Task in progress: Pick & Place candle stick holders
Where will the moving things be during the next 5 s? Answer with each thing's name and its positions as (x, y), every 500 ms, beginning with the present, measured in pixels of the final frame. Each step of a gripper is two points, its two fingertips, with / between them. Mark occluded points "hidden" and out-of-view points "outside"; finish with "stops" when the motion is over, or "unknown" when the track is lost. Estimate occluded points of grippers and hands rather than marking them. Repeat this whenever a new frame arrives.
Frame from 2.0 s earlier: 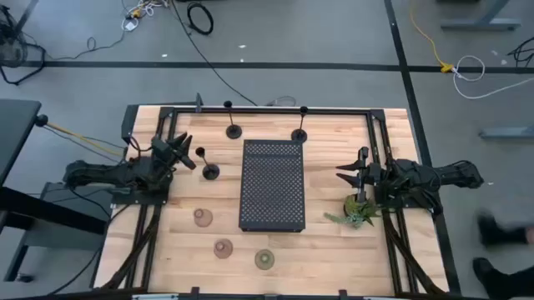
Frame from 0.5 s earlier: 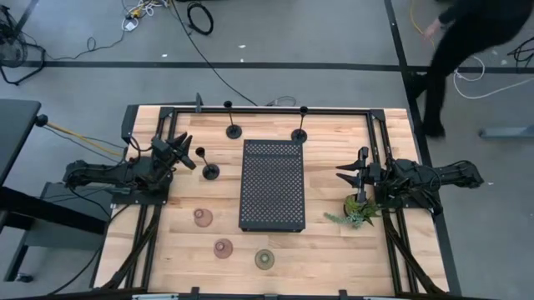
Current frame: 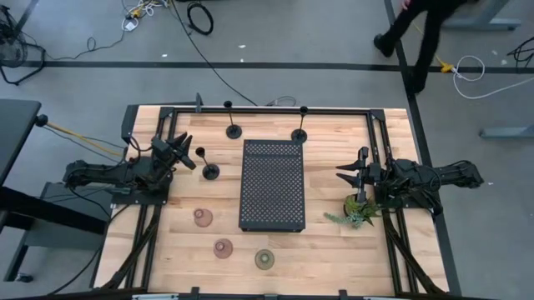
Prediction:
tall black candlestick holder: (300, 125) (300, 125) (300, 125) (300, 125) (300, 125) (300, 125) (300, 125) (302, 124) (299, 130) (296, 138) (293, 145)
robot's right gripper: (335, 173)/(336, 168) (340, 168)/(341, 162) (344, 170)/(343, 164) (352, 122)/(357, 117) (318, 112)/(322, 108) (305, 116)/(314, 107) (295, 119)/(306, 109) (298, 114)/(305, 108) (301, 102)/(304, 99) (301, 99)/(304, 95) (291, 133)/(294, 129)

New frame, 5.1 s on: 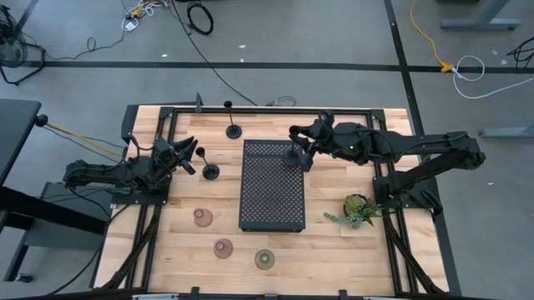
robot's left gripper: (195, 138)/(198, 141) (195, 138)/(198, 141) (195, 138)/(198, 141) (195, 138)/(198, 141) (195, 138)/(198, 141) (195, 138)/(198, 141) (195, 138)/(198, 141) (195, 139)/(198, 142) (194, 143)/(200, 153) (196, 143)/(202, 155) (197, 149)/(204, 160)
robot's right gripper: (290, 133)/(293, 129) (291, 131)/(293, 127) (288, 132)/(291, 127) (287, 133)/(292, 126) (287, 134)/(292, 127) (286, 137)/(292, 126) (286, 135)/(295, 120) (303, 122)/(312, 107) (307, 124)/(316, 109) stops

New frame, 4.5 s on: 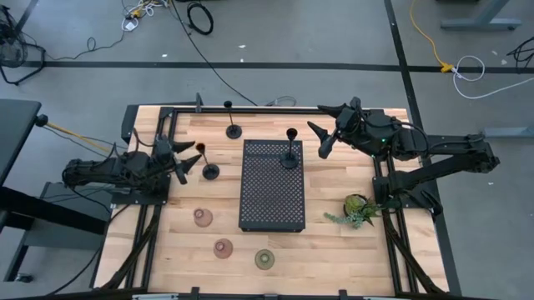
black candlestick holder: (207, 162) (207, 163) (207, 164) (210, 154) (230, 161) (259, 171) (268, 174) (274, 172) (293, 168) (316, 174) (317, 167)
robot's left gripper: (196, 143)/(202, 155) (197, 149)/(204, 160) (208, 151)/(213, 159) (211, 145)/(211, 146) (231, 151)/(231, 153) (270, 163)/(270, 165) (279, 168)/(279, 170) (279, 167)/(279, 170) (250, 160)/(250, 163) (234, 156)/(234, 157) (236, 157)/(236, 158)
robot's right gripper: (308, 121)/(318, 107) (308, 121)/(318, 107) (308, 121)/(318, 107) (306, 126)/(315, 111) (290, 159)/(295, 140) (271, 172)/(275, 155) (268, 172)/(273, 157) (268, 168)/(268, 167) (291, 166)/(291, 166) (314, 171)/(314, 171) (315, 165)/(315, 165)

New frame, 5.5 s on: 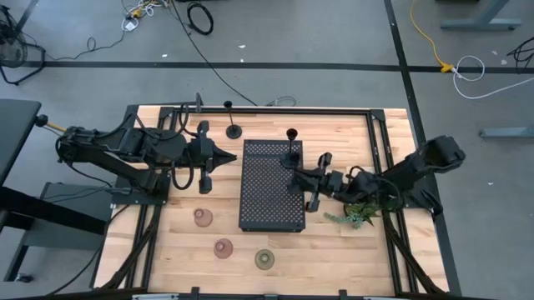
robot's left gripper: (236, 157)/(236, 158) (236, 157)/(236, 158) (236, 157)/(236, 158) (236, 157)/(236, 158) (236, 157)/(236, 158) (235, 157)/(235, 158) (221, 140)/(221, 141) (218, 129)/(222, 131) (216, 119)/(226, 126) (222, 111)/(232, 118) (232, 109)/(235, 111)
robot's right gripper: (293, 172)/(293, 172) (286, 172)/(286, 172) (284, 172)/(284, 171) (284, 173)/(284, 171) (284, 171)/(285, 168) (291, 172)/(294, 165) (306, 173)/(311, 165) (305, 180)/(309, 172) stops

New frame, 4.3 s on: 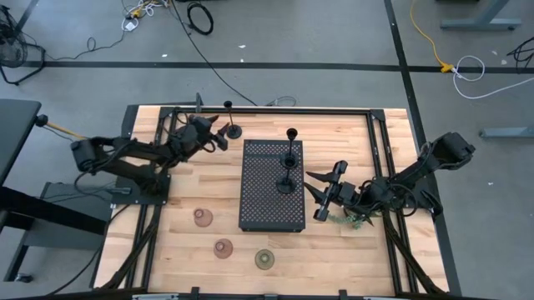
black candlestick holder: (232, 121) (230, 121) (228, 121) (225, 121) (229, 161) (241, 194) (261, 210) (271, 207) (275, 207) (286, 207) (291, 209)
robot's left gripper: (220, 116)/(229, 123) (231, 106)/(240, 113) (236, 112)/(237, 112) (228, 111)/(228, 112) (219, 145)/(219, 146) (250, 193)/(250, 194) (268, 209)/(268, 209) (281, 203)/(281, 203) (275, 207)/(275, 209) (247, 210)/(247, 213) (242, 210)/(242, 211)
robot's right gripper: (302, 181)/(306, 173) (302, 181)/(306, 173) (302, 181)/(306, 172) (302, 180)/(306, 171) (305, 176)/(309, 168) (281, 207)/(282, 196) (269, 207)/(271, 197) (268, 206)/(268, 196) (271, 206)/(271, 206) (288, 210)/(288, 210) (293, 207)/(293, 207)

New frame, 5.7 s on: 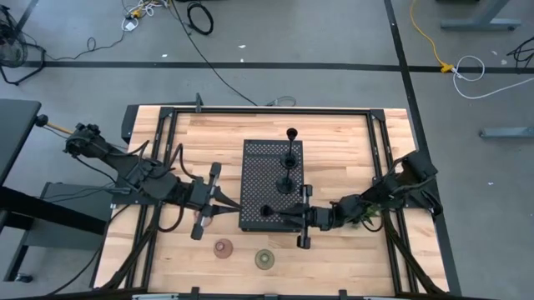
black candlestick holder: (281, 216) (276, 212) (280, 210) (284, 207) (287, 205) stops
robot's left gripper: (243, 208)/(242, 209) (243, 207)/(243, 209) (243, 207)/(243, 209) (243, 208)/(242, 209) (243, 208)/(242, 209) (244, 205)/(243, 207) (237, 207)/(237, 208) (207, 223)/(207, 224) (189, 226)/(190, 230) (191, 218)/(199, 230) (194, 209)/(205, 220)
robot's right gripper: (278, 213)/(278, 213) (272, 210)/(272, 210) (269, 204)/(269, 204) (268, 204)/(268, 202) (271, 202)/(271, 199) (276, 204)/(279, 195) (292, 212)/(299, 193) (315, 225)/(323, 203) stops

